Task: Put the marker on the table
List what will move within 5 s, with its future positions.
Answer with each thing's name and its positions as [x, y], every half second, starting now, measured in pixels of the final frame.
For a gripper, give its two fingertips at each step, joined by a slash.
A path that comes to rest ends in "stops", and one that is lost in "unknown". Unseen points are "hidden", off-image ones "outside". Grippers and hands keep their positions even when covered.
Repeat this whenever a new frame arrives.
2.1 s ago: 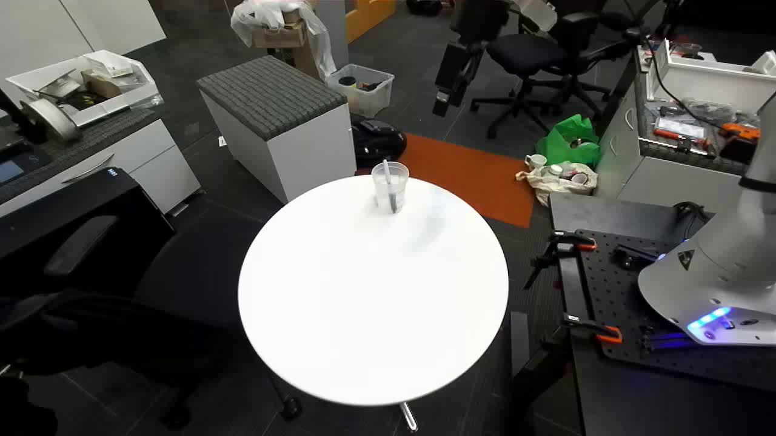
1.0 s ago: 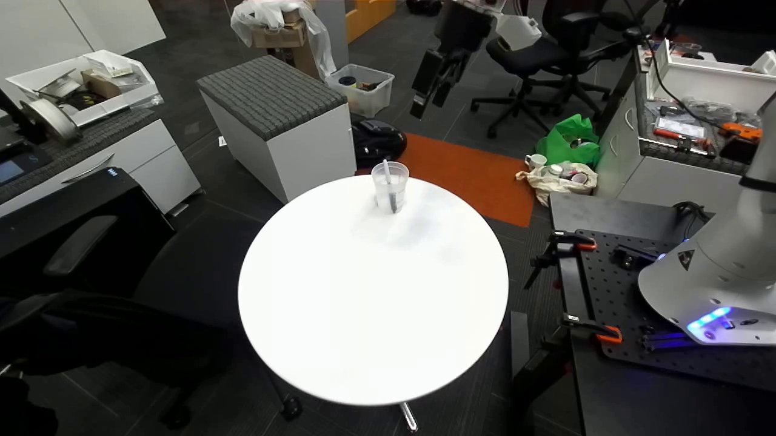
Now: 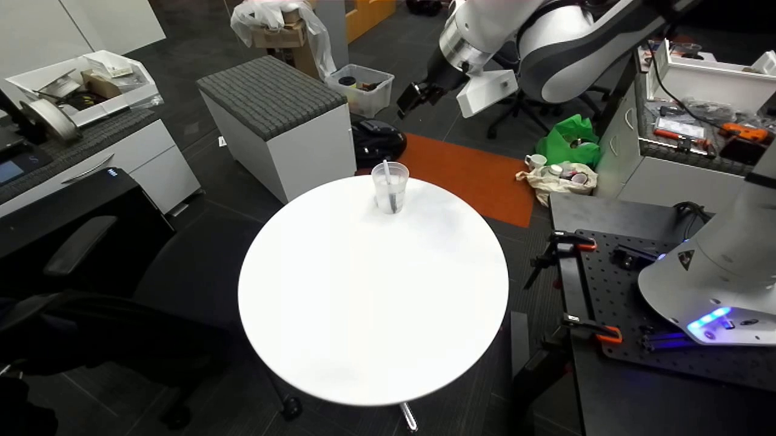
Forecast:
gripper: [428, 101]/[401, 115] [425, 120]/[396, 136] [423, 149]/[395, 165] [414, 145]/[390, 159] [406, 147]/[384, 159] [403, 155]/[384, 165] [402, 161]/[383, 171] [399, 161]/[381, 170] stops

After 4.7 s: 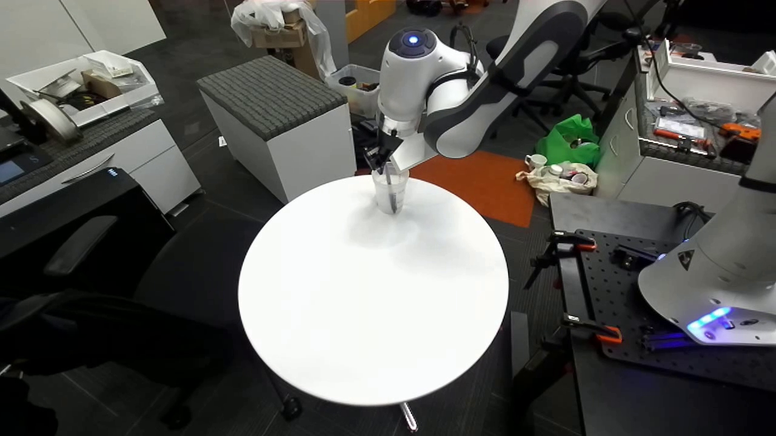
gray marker with black cap: [390, 187] [391, 187] [392, 188] [392, 187] [394, 183] [397, 171] [400, 159] [396, 146] [383, 144] [371, 155] [375, 192]
gripper: [396, 162]/[379, 170] [393, 164]/[380, 171] [391, 165]/[381, 171] [388, 166]/[384, 168] [387, 166]/[383, 168] [391, 154]/[387, 157] [396, 144]/[392, 146] [391, 125]/[388, 128] [378, 118]/[375, 122] [364, 131]/[361, 134] [361, 167]/[358, 171]

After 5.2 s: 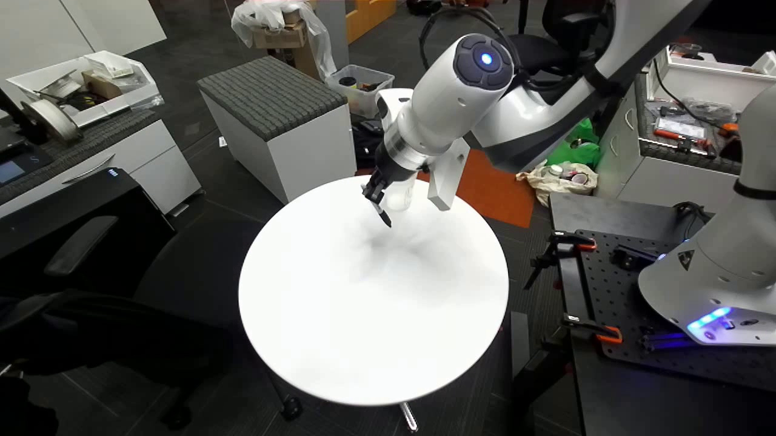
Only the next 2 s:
gray marker with black cap: [380, 211] [397, 239] [390, 231] [384, 237] [384, 237]
gripper: [367, 188]/[365, 193] [381, 220]/[379, 225] [378, 203]/[374, 212] [380, 183]/[369, 210] [382, 178]/[368, 211]

